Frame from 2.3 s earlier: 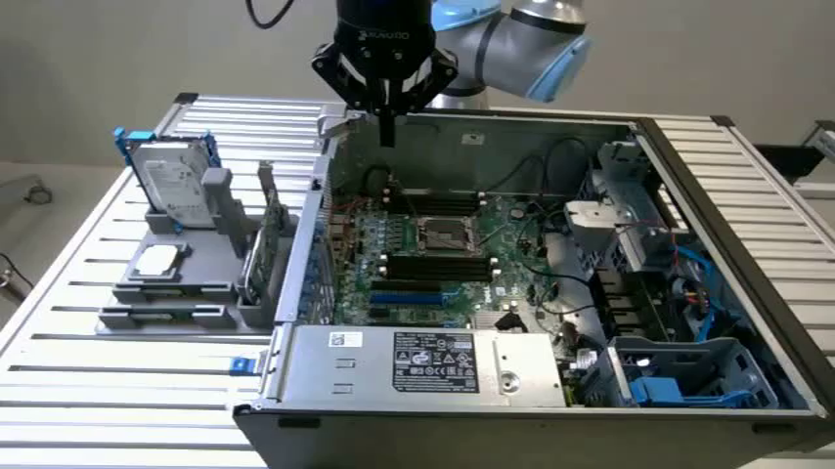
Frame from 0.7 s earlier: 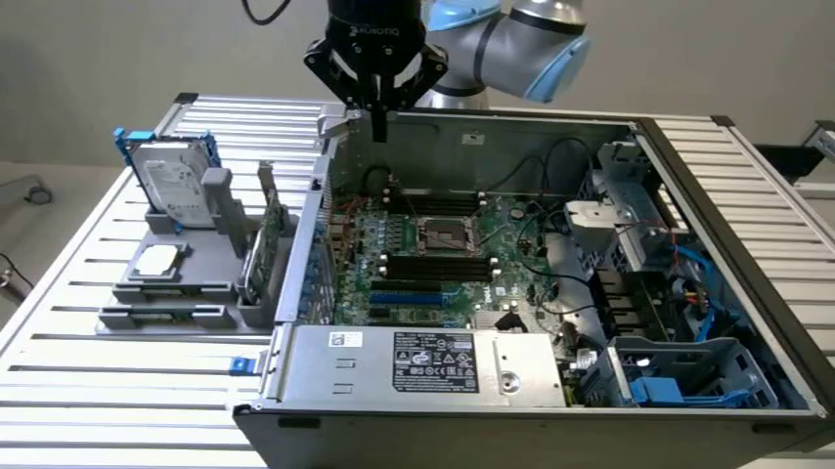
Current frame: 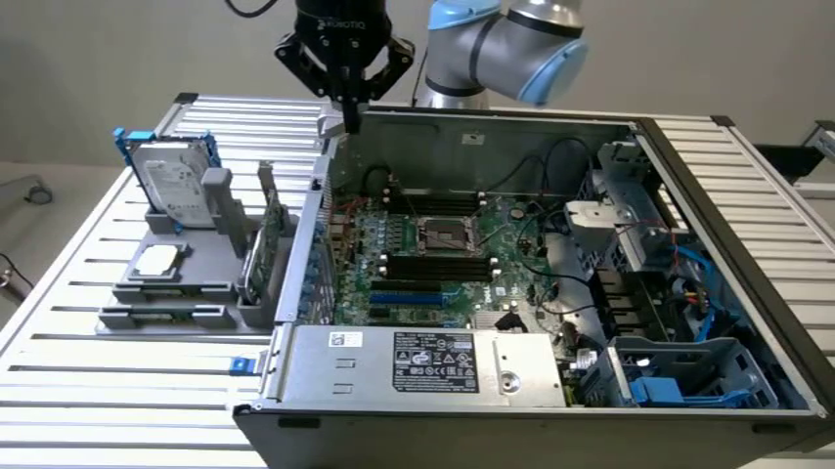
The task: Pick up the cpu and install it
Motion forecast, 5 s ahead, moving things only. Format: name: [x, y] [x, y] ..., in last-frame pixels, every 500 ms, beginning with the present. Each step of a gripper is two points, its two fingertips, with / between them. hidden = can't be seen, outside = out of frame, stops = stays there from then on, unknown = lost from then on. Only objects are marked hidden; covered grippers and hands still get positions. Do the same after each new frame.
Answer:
gripper: [353, 130]/[352, 130] [332, 125]/[332, 125] [312, 123]/[311, 123] [290, 121]/[290, 120] [270, 119]/[269, 118] [249, 116]/[248, 116] [228, 115]/[227, 114] [206, 113]/[206, 113] [186, 112]/[186, 112] [166, 114]/[166, 114] [147, 116]/[146, 116]

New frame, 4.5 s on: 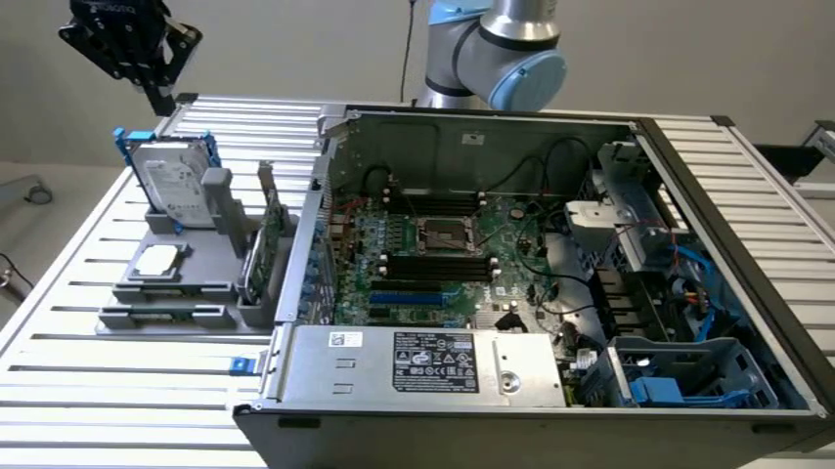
gripper: [166, 114]/[166, 114] [147, 116]/[146, 116] [133, 119]/[132, 119] [121, 122]/[120, 122] [121, 122]/[120, 122] [121, 121]/[120, 121] [121, 121]/[120, 121] [122, 121]/[119, 121] [141, 121]/[97, 117] [153, 114]/[78, 109] [153, 114]/[78, 109]

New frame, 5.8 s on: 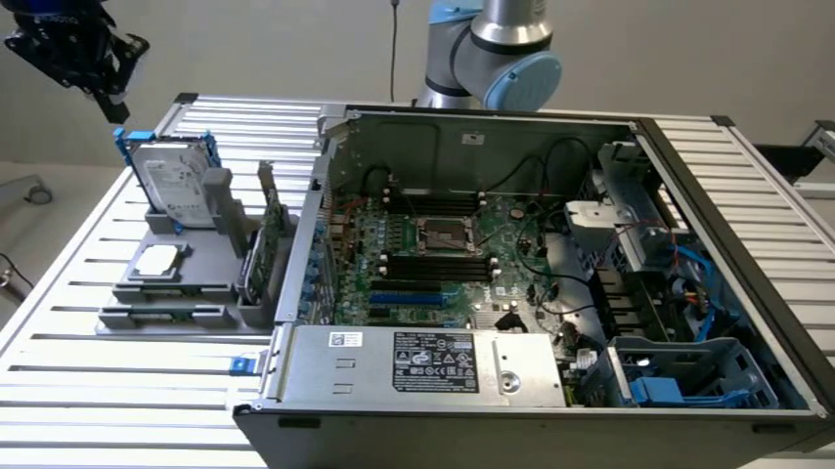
gripper: [127, 122]/[114, 121] [122, 121]/[119, 121] [142, 120]/[96, 117] [152, 115]/[78, 109] [153, 114]/[77, 108] [154, 116]/[78, 110] [155, 121]/[80, 115] [156, 126]/[81, 120] [157, 132]/[81, 128] [157, 141]/[80, 138] [156, 152]/[78, 148]

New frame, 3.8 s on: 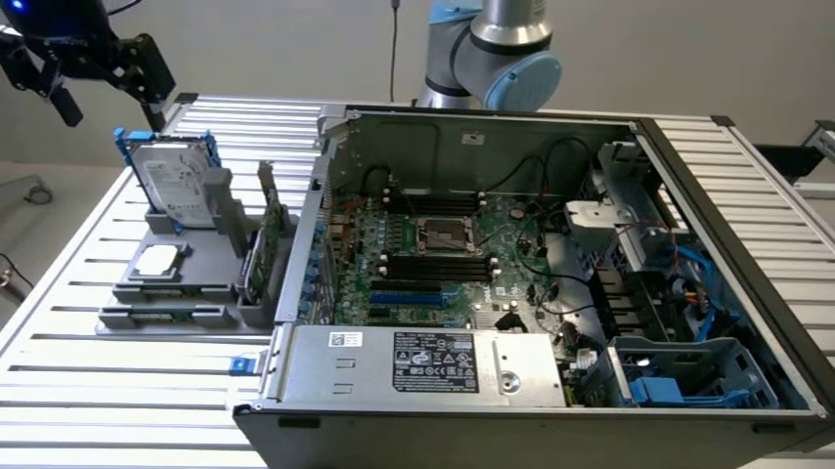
gripper: [157, 129]/[81, 124] [157, 138]/[80, 134] [156, 148]/[79, 144] [156, 157]/[78, 154] [156, 165]/[78, 163] [156, 173]/[77, 172] [156, 181]/[76, 180] [158, 188]/[79, 188] [161, 194]/[83, 194] [163, 200]/[86, 200] [165, 208]/[89, 208]

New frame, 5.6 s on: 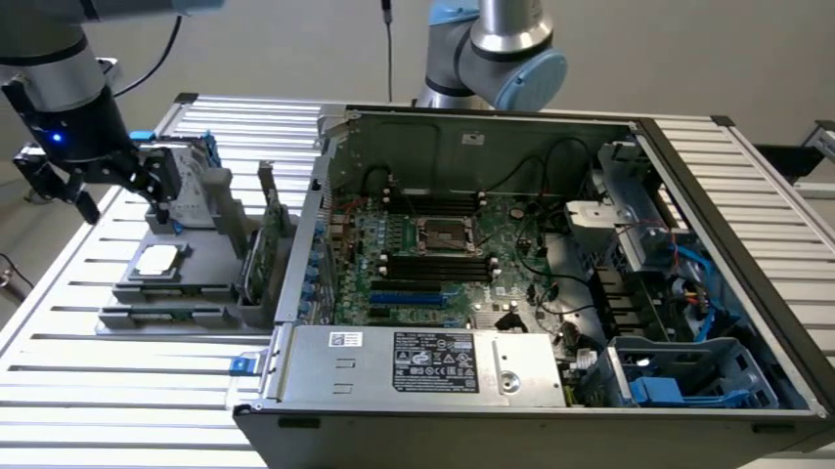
gripper: [162, 221]/[98, 221] [161, 230]/[105, 231] [166, 236]/[116, 237] [171, 241]/[121, 242] [174, 246]/[123, 247] [178, 249]/[124, 250] [181, 252]/[127, 252] [182, 254]/[129, 254] stops

